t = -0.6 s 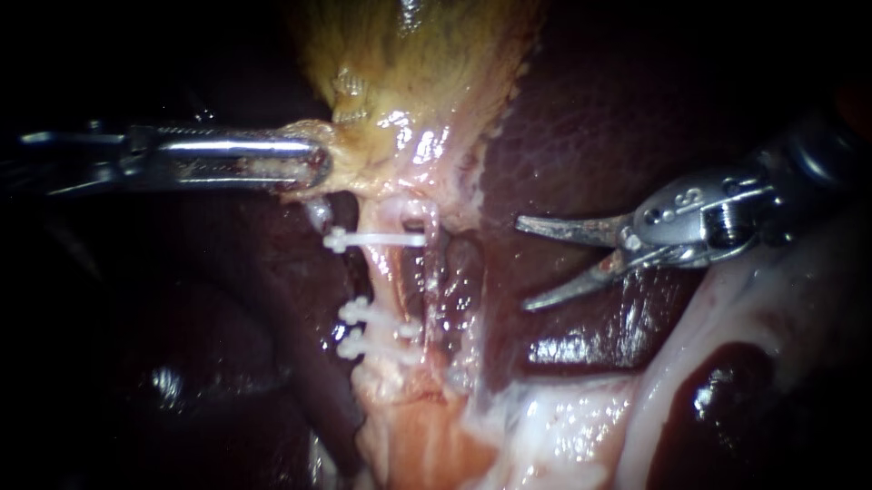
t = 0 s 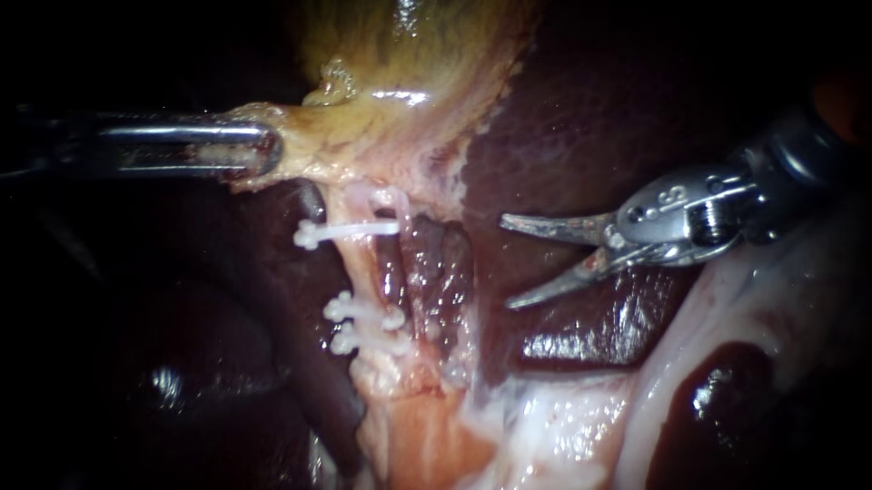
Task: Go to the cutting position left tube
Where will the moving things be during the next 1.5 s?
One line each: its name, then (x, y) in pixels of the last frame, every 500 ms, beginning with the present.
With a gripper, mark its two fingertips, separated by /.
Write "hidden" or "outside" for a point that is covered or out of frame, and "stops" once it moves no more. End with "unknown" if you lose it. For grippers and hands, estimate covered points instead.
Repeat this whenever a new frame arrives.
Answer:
right gripper: (501, 220)/(507, 305) (414, 248)/(417, 331) (365, 256)/(355, 324) (308, 249)/(297, 312)

